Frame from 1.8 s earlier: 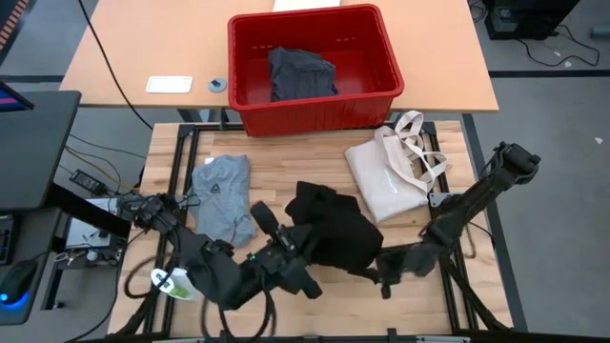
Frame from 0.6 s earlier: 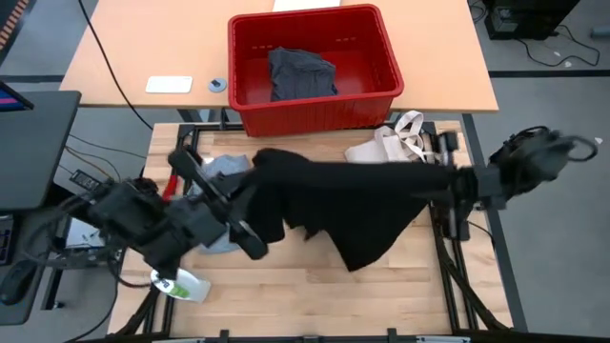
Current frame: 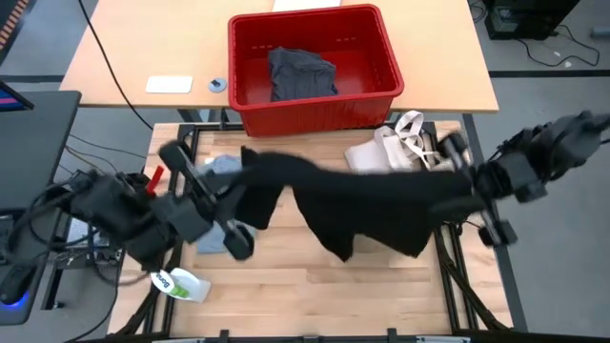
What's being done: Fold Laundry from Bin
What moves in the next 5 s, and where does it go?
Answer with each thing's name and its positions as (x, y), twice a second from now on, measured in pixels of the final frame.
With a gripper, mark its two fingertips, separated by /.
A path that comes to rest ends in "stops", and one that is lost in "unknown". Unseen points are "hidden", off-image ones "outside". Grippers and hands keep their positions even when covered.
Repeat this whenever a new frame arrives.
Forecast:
black t-shirt: (351, 198) (360, 295) (348, 299) (337, 274) (337, 244) (329, 203) (330, 205) (333, 203) (333, 211) (336, 224) (337, 230)
robot's left gripper: (257, 164)/(258, 165) (249, 288)/(249, 290) (255, 311)/(255, 312) (295, 210)/(295, 211) (278, 162)/(278, 162) (268, 120)/(268, 121) (280, 147)/(280, 148) (281, 130)/(281, 130) (298, 143)/(298, 143) (312, 169)/(312, 170) (312, 190)/(312, 190)
robot's right gripper: (428, 210)/(427, 209) (487, 314)/(483, 310) (432, 284)/(431, 282) (373, 221)/(373, 220) (368, 170)/(368, 169) (364, 136)/(364, 135) (366, 137)/(366, 136) (367, 140)/(367, 140) (370, 165)/(370, 165) (378, 188)/(378, 188) (383, 206)/(383, 206)

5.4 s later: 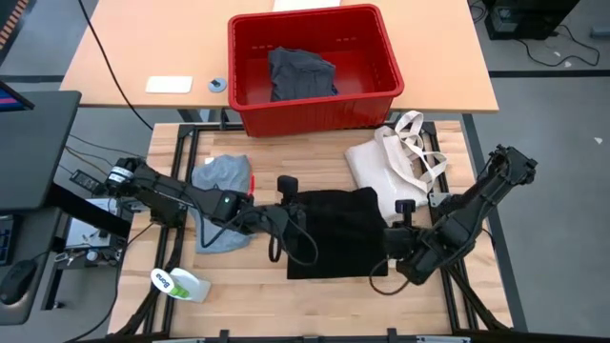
black t-shirt: (337, 234) (337, 236) (336, 237) (336, 237) (336, 238) (336, 238) (334, 245) stops
robot's left gripper: (314, 207)/(314, 207) (317, 227)/(317, 228) (313, 240)/(313, 241) (308, 254)/(309, 266) (286, 261)/(293, 273) (299, 248)/(306, 259) stops
robot's right gripper: (384, 231)/(384, 230) (388, 260)/(387, 259) (386, 283)/(383, 272) (409, 295)/(407, 276) (372, 267)/(374, 248) (355, 221)/(358, 208) (366, 287)/(361, 274) (367, 285)/(365, 270) (344, 250)/(344, 236) (338, 247)/(336, 236) (342, 258)/(342, 257)

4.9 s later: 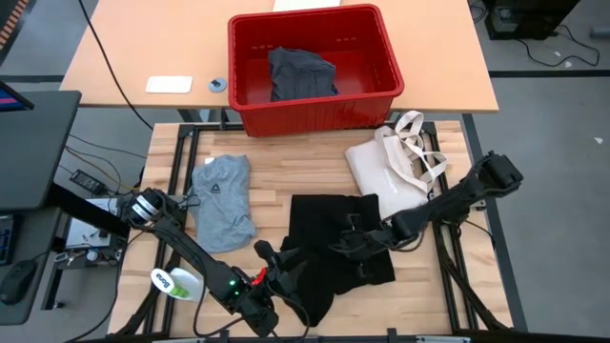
black t-shirt: (334, 247) (335, 253) (340, 268) (340, 268) (340, 268) (340, 268) (340, 268) (340, 268) (332, 263) (327, 260) (322, 257)
robot's left gripper: (300, 248)/(307, 260) (300, 248)/(307, 261) (301, 249)/(307, 261) (324, 279)/(325, 294) (319, 223)/(323, 235) (287, 198)/(286, 209) (303, 197)/(300, 207) (305, 195)/(304, 200) (307, 204)/(307, 204) (285, 206)/(285, 207) (271, 190)/(272, 193)
robot's right gripper: (339, 251)/(339, 250) (369, 303)/(369, 302) (398, 341)/(397, 341) (381, 322)/(376, 314) (386, 264)/(385, 253) (383, 241)/(384, 231) (379, 249)/(378, 239) (376, 252)/(375, 242) (375, 243)/(374, 232) (364, 233)/(364, 223) (352, 221)/(351, 211)

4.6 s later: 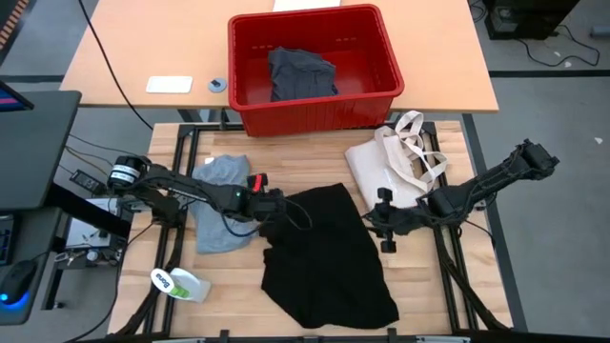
black t-shirt: (326, 260) (321, 256) (316, 253) (311, 250) (311, 250) (314, 253) (317, 259) (320, 266) (326, 269) (326, 269) (328, 248)
robot's left gripper: (276, 201)/(276, 202) (269, 188)/(271, 194) (275, 197)/(279, 213) (279, 183)/(287, 195) (268, 196)/(276, 209) (292, 207)/(292, 209) (299, 228)/(299, 229) (306, 240)/(306, 242) (312, 239)/(311, 240) (310, 235)/(310, 236) (302, 213)/(301, 214)
robot's right gripper: (362, 229)/(362, 219) (350, 218)/(349, 208) (343, 196)/(343, 186) (330, 193)/(329, 183) (325, 198)/(323, 189) (327, 201)/(325, 191) (337, 212)/(332, 196) (329, 218)/(321, 193) (343, 230)/(330, 211) (335, 230)/(327, 218) (352, 212)/(351, 209)

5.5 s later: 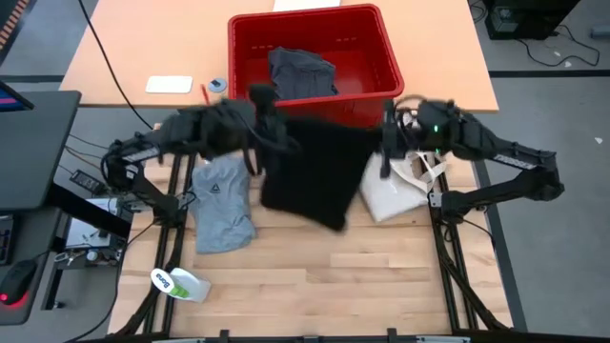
black t-shirt: (316, 169) (327, 170) (326, 229) (325, 239) (314, 228) (307, 222) (303, 218) (299, 219) (296, 238) (305, 236) (307, 235)
robot's left gripper: (296, 124)/(296, 125) (295, 179)/(295, 180) (305, 261)/(305, 263) (307, 265)/(306, 267) (287, 212)/(287, 214) (271, 187)/(273, 192) (269, 176)/(276, 192) (289, 214)/(292, 230) (296, 252)/(294, 265) (287, 254)/(287, 267) (284, 243)/(284, 255)
robot's right gripper: (349, 143)/(349, 141) (354, 183)/(353, 181) (369, 267)/(368, 266) (366, 261)/(365, 259) (346, 216)/(346, 213) (331, 197)/(332, 187) (334, 190)/(336, 181) (333, 227)/(332, 217) (325, 230)/(324, 219) (351, 229)/(351, 219) (355, 244)/(352, 232)

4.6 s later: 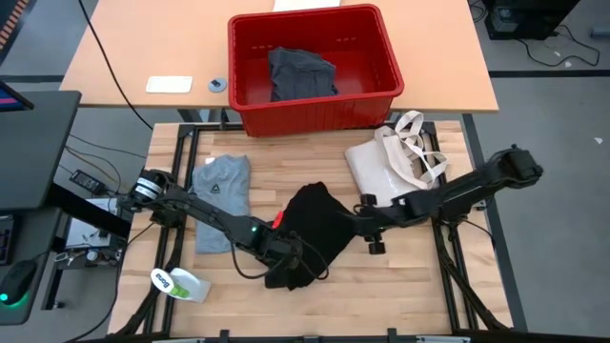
black t-shirt: (307, 234) (306, 235) (306, 235) (305, 236) (314, 252) (311, 259) (310, 259) (310, 259) (308, 252) (304, 220) (304, 224)
robot's left gripper: (287, 252)/(287, 265) (284, 241)/(284, 254) (303, 235)/(304, 248) (305, 218)/(307, 229) (307, 239)/(307, 251) (306, 232)/(307, 244) (292, 196)/(297, 210) (288, 203)/(291, 217) (293, 202)/(293, 203) (296, 190)/(296, 190) (292, 205)/(292, 205)
robot's right gripper: (354, 234)/(353, 223) (352, 250)/(349, 239) (355, 242)/(355, 231) (355, 245)/(356, 235) (351, 220)/(355, 211) (356, 231)/(357, 220) (352, 236)/(352, 226) (349, 241)/(349, 231) (350, 245)/(349, 234) (333, 246)/(332, 234) (315, 241)/(315, 231)

